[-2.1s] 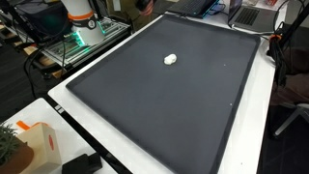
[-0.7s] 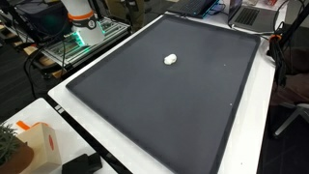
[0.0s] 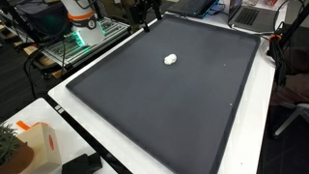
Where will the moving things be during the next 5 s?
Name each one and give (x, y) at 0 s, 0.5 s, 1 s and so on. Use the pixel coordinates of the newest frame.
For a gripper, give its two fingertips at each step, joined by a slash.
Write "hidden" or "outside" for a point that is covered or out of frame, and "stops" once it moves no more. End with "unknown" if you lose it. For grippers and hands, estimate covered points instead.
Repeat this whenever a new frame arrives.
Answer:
gripper: (149, 32)/(160, 21) (155, 44)/(164, 32) (156, 44)/(165, 32) (159, 40)/(169, 28) (160, 38)/(170, 27) (161, 47)/(171, 36) (161, 53)/(170, 42) (166, 50)/(177, 40) (170, 49)/(181, 39) (170, 49)/(181, 39) (165, 57)/(176, 47)

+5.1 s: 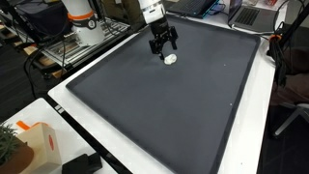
gripper: (164, 59)/(175, 50) (168, 59)/(179, 48) (172, 54)/(184, 43) (173, 54)/(184, 43) (172, 57)/(184, 46) (173, 51)/(184, 40) (173, 46)/(184, 35) (172, 47)/(184, 37) (170, 50)/(182, 42) (173, 52)/(185, 44) (175, 51)/(187, 43)

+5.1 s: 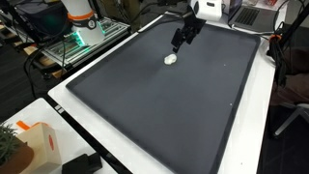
gripper: (175, 52)/(187, 44) (176, 53)/(188, 44) (176, 52)/(188, 44) (173, 53)/(185, 44) (173, 57)/(184, 48) (175, 59)/(187, 50) (175, 60)/(187, 50) (171, 63)/(183, 54) (168, 63)/(180, 54) (171, 65)/(182, 56) (174, 66)/(185, 57)

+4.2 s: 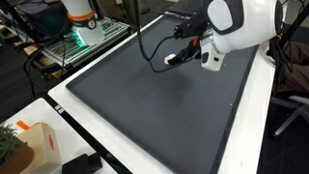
gripper: (169, 63)/(180, 54) (172, 66)/(184, 56) (174, 66)/(185, 57) (174, 66)/(185, 57) (174, 66)/(185, 57) (175, 65)/(187, 57) (180, 66)/(193, 57) (175, 65)/(188, 57) (171, 55)/(185, 46) (170, 49)/(186, 41) (167, 48)/(183, 40)

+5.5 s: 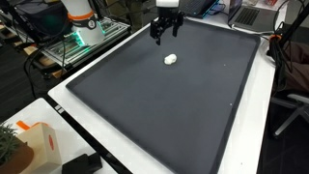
gripper: (159, 44)/(173, 37) (157, 33)/(172, 26) (155, 32)/(170, 25) (148, 18)/(159, 10) (148, 15)/(158, 7) outside outside outside outside stops

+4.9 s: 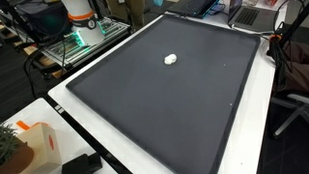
blue water balloon: (158, 1) (157, 2) (156, 4) (157, 7) (162, 16) (168, 25) (170, 37) (170, 48) (172, 50) stops
gripper: outside outside outside outside outside outside (173, 21)/(166, 18) (173, 31)/(166, 28) (177, 33)/(169, 30) (179, 35)/(172, 31) (182, 41)/(175, 35)

